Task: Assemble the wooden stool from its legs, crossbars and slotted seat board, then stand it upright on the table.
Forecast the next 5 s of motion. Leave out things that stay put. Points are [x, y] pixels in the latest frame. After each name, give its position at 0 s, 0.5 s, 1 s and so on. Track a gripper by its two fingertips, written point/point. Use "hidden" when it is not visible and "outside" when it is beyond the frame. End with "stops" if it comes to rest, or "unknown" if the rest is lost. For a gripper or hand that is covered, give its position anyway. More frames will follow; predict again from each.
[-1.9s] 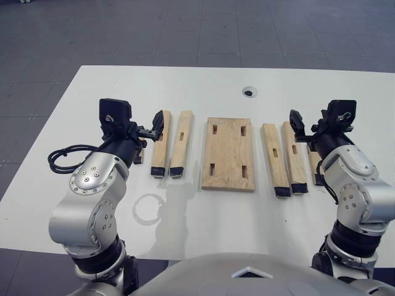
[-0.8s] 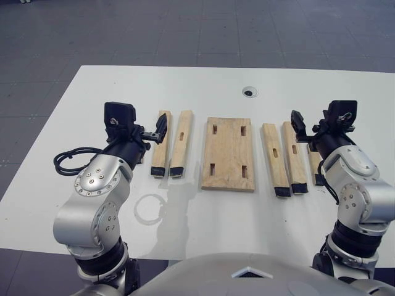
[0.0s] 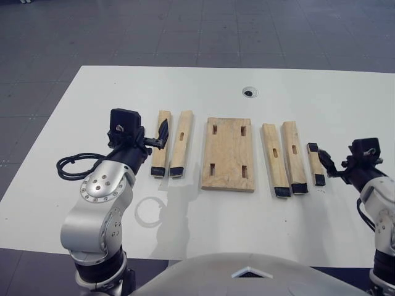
short wooden crossbar with black ends: [316, 164] [316, 164] [323, 156] [335, 142] [281, 57] [231, 49] [212, 58] [223, 76] [222, 85] [220, 92] [217, 89]
left gripper: [122, 117]/[167, 119] [120, 114]/[165, 116] [120, 113]/[165, 115] [120, 113]/[166, 115] [200, 52]/[204, 47] [214, 53]/[222, 44] [235, 42]/[243, 34] [238, 55]/[244, 51] [230, 77]/[235, 74] [223, 94]/[227, 91] [219, 90]/[223, 87]
right gripper: [319, 150]/[360, 149] [311, 164]/[348, 163] [316, 163]/[345, 162] [331, 151]/[349, 151] [279, 76]/[294, 73] [234, 73]/[249, 66] [217, 81]/[231, 73] [217, 99]/[230, 92] [220, 107]/[233, 100] [222, 113]/[235, 106] [220, 113]/[237, 102]

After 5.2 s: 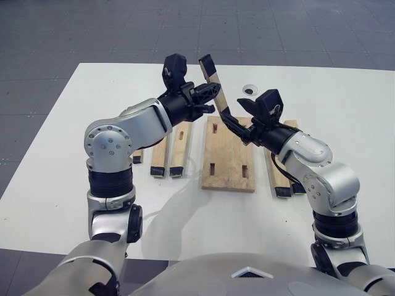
short wooden crossbar with black ends: [215, 88] [143, 101] [140, 117] [149, 117] [147, 124] [150, 126] [153, 129] [152, 129] [152, 129] [152, 129] [150, 132]
slotted wooden leg with black tip: [161, 144] [161, 144] [161, 144] [162, 144] [159, 146] [161, 147] [164, 150] stops
left gripper: [217, 88]/[221, 85] [140, 101]/[147, 99] [135, 116]/[143, 114] [144, 117]/[152, 115] [142, 122]/[150, 121] [146, 125]/[154, 123] [149, 130]/[157, 129] [137, 125]/[159, 123] [123, 90]/[151, 88] [109, 55]/[142, 54] [112, 78]/[140, 76]
right gripper: [220, 113]/[238, 100] [231, 106]/[264, 93] [241, 111]/[279, 104] [242, 112]/[280, 105] [243, 112]/[280, 105] [242, 111]/[280, 104] [243, 112]/[280, 104] [243, 110]/[280, 103] [241, 112]/[278, 105] stops

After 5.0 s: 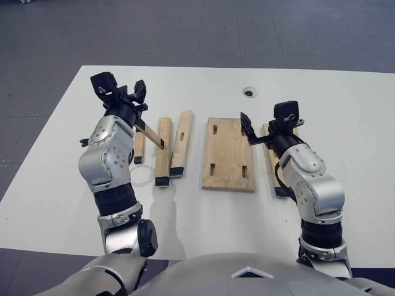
short wooden crossbar with black ends: [149, 133] [153, 131] [158, 131] [154, 130] [152, 130] [144, 61] [152, 3] [181, 6] [210, 9] hidden hidden
slotted wooden leg with black tip: [164, 152] [164, 152] [165, 152] [164, 151] [163, 152] [161, 84] [178, 31] [212, 39] [246, 48] [266, 46] [274, 35]
left gripper: [115, 82]/[143, 80] [75, 26]/[110, 22] [130, 179]/[167, 180] [141, 176]/[167, 177] [149, 168]/[167, 169] [146, 111]/[166, 111] [156, 69]/[178, 69] [180, 81]/[201, 85] [204, 93]/[224, 101] [213, 106]/[230, 119] [209, 121]/[221, 139]
right gripper: [241, 112]/[278, 107] [240, 117]/[277, 113] [245, 124]/[282, 119] [244, 121]/[281, 116] [245, 115]/[283, 110] [244, 75]/[269, 71] [241, 48]/[248, 47] [239, 52]/[240, 52] [237, 56]/[231, 58] [244, 47]/[235, 50] [258, 28]/[249, 31]

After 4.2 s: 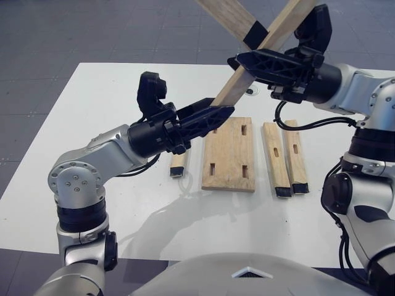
short wooden crossbar with black ends: [223, 10] hidden hidden hidden hidden [288, 1] [276, 1] [268, 1] [250, 38] [240, 90] [238, 107]
slotted wooden leg with black tip: [262, 52] [270, 41] [278, 30] [285, 18] [283, 24] [281, 30] [278, 34] [279, 37] [284, 58] [272, 99] [268, 113]
wooden seat board with four slots: [228, 154] [228, 154] [228, 155] [228, 155] [228, 155] [228, 155] [228, 155] [227, 155] [215, 169] [212, 172] [214, 172]
left gripper: [215, 99]/[235, 109] [211, 113]/[226, 129] [207, 127]/[217, 149] [203, 142]/[209, 169] [203, 132]/[210, 159] [201, 127]/[209, 155] [204, 136]/[212, 163] [206, 142]/[213, 170] [189, 149]/[192, 177] stops
right gripper: [236, 57]/[227, 60] [251, 38]/[242, 41] [265, 19]/[256, 22] [279, 0]/[270, 3] [275, 6]/[269, 11] [270, 11]/[265, 17] [265, 18]/[261, 23] [262, 24]/[259, 29] [255, 70]/[257, 69] [246, 115]/[251, 110] [245, 129]/[249, 123]

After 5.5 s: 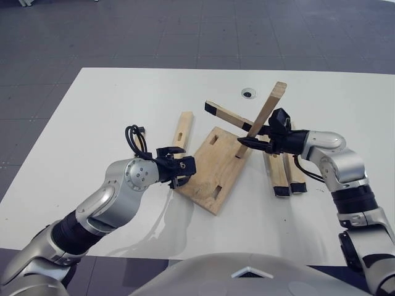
short wooden crossbar with black ends: [229, 117] [232, 110] [231, 107] [238, 109] [244, 111] [248, 113] [250, 113] [252, 115] [239, 106] [214, 94] [200, 89]
slotted wooden leg with black tip: [261, 120] [262, 113] [264, 110] [271, 112] [278, 114] [282, 115] [285, 116] [287, 120] [272, 107] [246, 89] [230, 83]
wooden seat board with four slots: [214, 171] [215, 168] [218, 166] [223, 169] [228, 171] [231, 173] [231, 173] [230, 174] [225, 165] [214, 154] [207, 149]
left gripper: [186, 150]/[190, 177] [185, 149]/[191, 175] [189, 150]/[194, 176] [190, 153]/[200, 177] [191, 156]/[206, 177] [192, 159]/[210, 178] [192, 158]/[211, 177] [191, 158]/[210, 176] [185, 157]/[206, 170] [176, 154]/[201, 161] [161, 136]/[194, 139]
right gripper: [237, 139]/[246, 129] [239, 131]/[246, 122] [238, 147]/[252, 136] [257, 141]/[270, 126] [276, 136]/[288, 116] [312, 107]/[324, 86] outside [279, 31]/[289, 31] outside outside [294, 155]/[320, 154]

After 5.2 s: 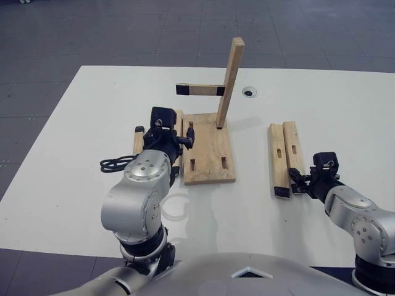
short wooden crossbar with black ends: [200, 89] [200, 89] [200, 89] [200, 89] [200, 89] [200, 89] [200, 89] [200, 89] [200, 89] [204, 93] [218, 108]
slotted wooden leg with black tip: [230, 83] [230, 83] [230, 83] [230, 83] [230, 83] [230, 83] [230, 83] [230, 83] [230, 83] [233, 84] [244, 92]
wooden seat board with four slots: [207, 149] [207, 149] [207, 149] [207, 149] [207, 149] [207, 149] [207, 149] [207, 149] [207, 149] [213, 152] [238, 164]
slotted wooden leg with black tip: [295, 157] [297, 157] [300, 32] [248, 18] [217, 34] [209, 44] [175, 54] [155, 58] [155, 55] [153, 60] [149, 92]
left gripper: [154, 125]/[191, 127] [143, 104]/[185, 105] [201, 42]/[222, 47] [233, 11]/[243, 0] [238, 28]/[245, 14] [238, 52]/[247, 49] [206, 66]/[215, 68] [186, 72]/[195, 76] [183, 64]/[194, 69] [182, 69]/[192, 74] [183, 112]/[191, 121]
right gripper: [289, 168]/[315, 167] [293, 173]/[312, 170] [295, 43]/[313, 43] [256, 53]/[273, 45] [240, 84]/[254, 69] [246, 101]/[255, 83] [244, 125]/[260, 112] [240, 144]/[258, 132] [230, 155]/[247, 140] [231, 166]/[245, 148] [262, 171]/[273, 152]

